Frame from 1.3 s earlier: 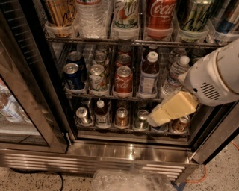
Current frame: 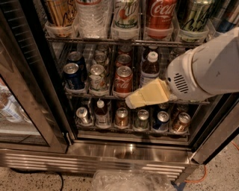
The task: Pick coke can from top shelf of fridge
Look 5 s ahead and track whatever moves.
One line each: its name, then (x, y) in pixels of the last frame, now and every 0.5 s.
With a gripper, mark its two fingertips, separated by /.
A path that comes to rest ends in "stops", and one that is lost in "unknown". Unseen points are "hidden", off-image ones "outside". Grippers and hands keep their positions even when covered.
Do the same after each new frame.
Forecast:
robot gripper: (128, 102)/(177, 73) (122, 94)/(176, 72) (118, 82)/(176, 72) (130, 75)/(186, 69) (134, 62)/(189, 59) (133, 48)/(187, 47) (127, 36)/(183, 37) (120, 25)/(178, 27) (120, 19)/(176, 22) (122, 22)/(176, 22) (123, 25)/(176, 24)

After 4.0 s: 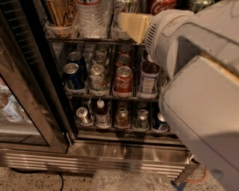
robot gripper: (120, 19)/(176, 22) (122, 22)/(176, 22) (123, 25)/(176, 24) (127, 26)/(179, 24) (136, 25)/(187, 20) (136, 23)/(186, 18) (137, 21)/(185, 17) (138, 19)/(184, 15) (139, 17)/(184, 16) (139, 16)/(183, 17) (140, 14)/(182, 17)

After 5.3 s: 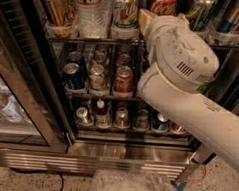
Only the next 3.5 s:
red Coca-Cola can: (161, 17) (161, 16) (162, 15) (162, 13) (161, 9) (158, 13) (157, 29) (160, 46)
robot gripper: (141, 13)/(182, 16) (145, 11)/(179, 15) (147, 10)/(178, 15) (146, 8)/(178, 12) (142, 5)/(177, 9) (138, 10)/(176, 13) (136, 25)/(176, 29) (137, 45)/(178, 50)

